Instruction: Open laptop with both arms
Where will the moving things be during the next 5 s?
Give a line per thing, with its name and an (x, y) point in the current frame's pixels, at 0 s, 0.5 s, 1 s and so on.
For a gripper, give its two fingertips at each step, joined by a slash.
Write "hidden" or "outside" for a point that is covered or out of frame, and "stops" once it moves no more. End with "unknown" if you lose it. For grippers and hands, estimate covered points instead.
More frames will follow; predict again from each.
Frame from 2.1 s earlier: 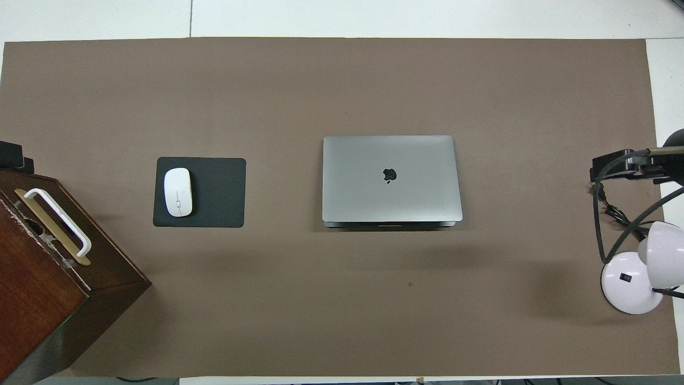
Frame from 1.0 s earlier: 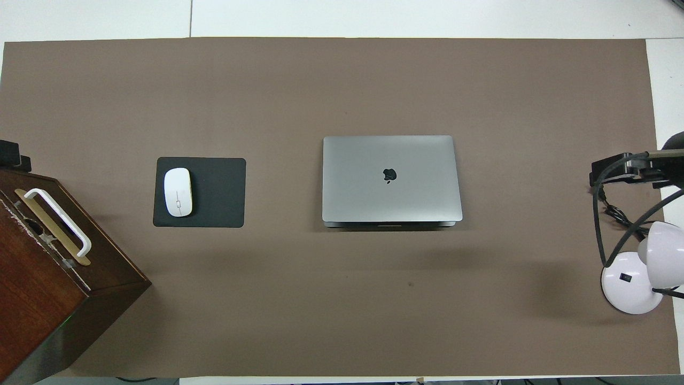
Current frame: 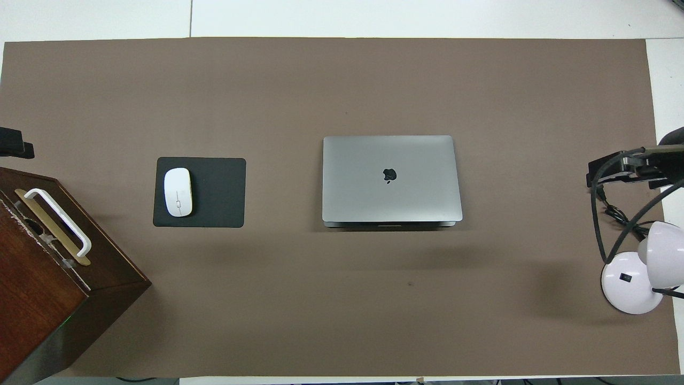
robot's left gripper: (24, 150)/outside (13, 154)/outside outside (55, 144)/(54, 144) (140, 166)/(140, 166) (196, 199)/(195, 198) (236, 216)/(236, 216) (261, 222)/(260, 222) (287, 223)/(286, 223) (299, 227)/(298, 226) (309, 222)/(309, 222)
robot's right gripper: (651, 182)/(592, 180) (631, 137)/(575, 136) (543, 87)/(506, 80) (501, 102)/(468, 85) (459, 148)/(436, 126) (440, 182)/(422, 157) (434, 195)/(422, 166) (446, 208)/(440, 177) (437, 230)/(432, 198) stops

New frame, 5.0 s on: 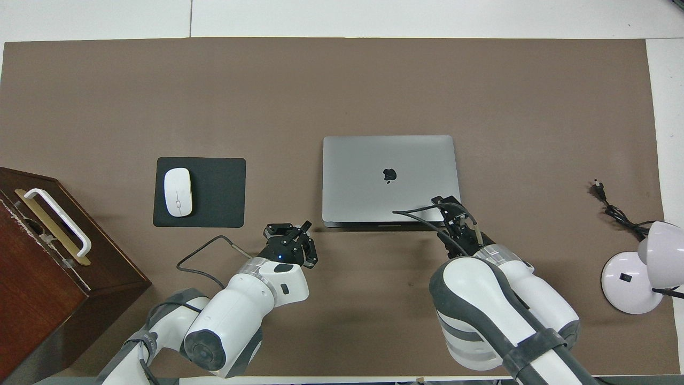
robot's left gripper: (308, 222)/(308, 222) (322, 218)/(322, 217) (326, 214)/(326, 214) stops
robot's right gripper: (440, 231)/(435, 200) (440, 227)/(435, 196) (441, 227)/(435, 196) (441, 226)/(435, 195) (440, 225)/(434, 194) (437, 219)/(432, 187) (434, 210)/(430, 178) (424, 186)/(420, 152) (433, 160)/(430, 126) (437, 139)/(435, 103) (441, 123)/(439, 87)

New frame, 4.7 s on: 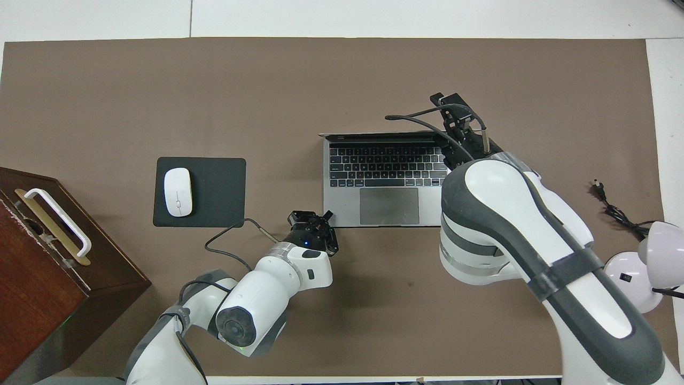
silver laptop: (391, 180) (392, 170) (392, 162) stops
robot's left gripper: (329, 212)/(329, 212) (329, 212)/(329, 212) (329, 212)/(329, 212) (329, 212)/(329, 212) (329, 212)/(329, 212) (329, 212)/(329, 212) (323, 205)/(322, 205) (312, 196)/(312, 196) (264, 181)/(263, 181) (183, 163)/(143, 152) (68, 157)/(10, 154)
robot's right gripper: (437, 133)/(435, 97) (444, 118)/(443, 81) (449, 105)/(448, 67) (446, 100)/(446, 62) (406, 129)/(404, 91) (406, 114)/(408, 72) (447, 3)/outside outside (665, 21)/(610, 13) outside/(646, 143) (668, 191)/(611, 183)

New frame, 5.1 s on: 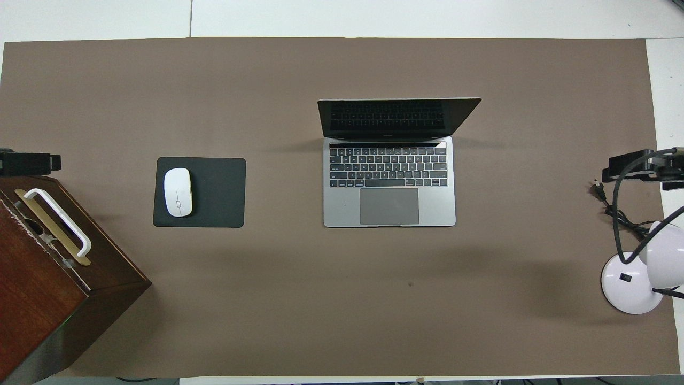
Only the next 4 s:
robot's left gripper: (51, 160)/outside (21, 168)/outside (32, 164)/outside stops
robot's right gripper: (665, 183)/(608, 175) (671, 136)/(612, 130) (666, 126)/(606, 129) (663, 128)/(603, 130) (643, 126)/(583, 130) (613, 126)/(554, 131) (629, 146)/(570, 149) (652, 184)/(591, 185) (650, 188)/(590, 188)

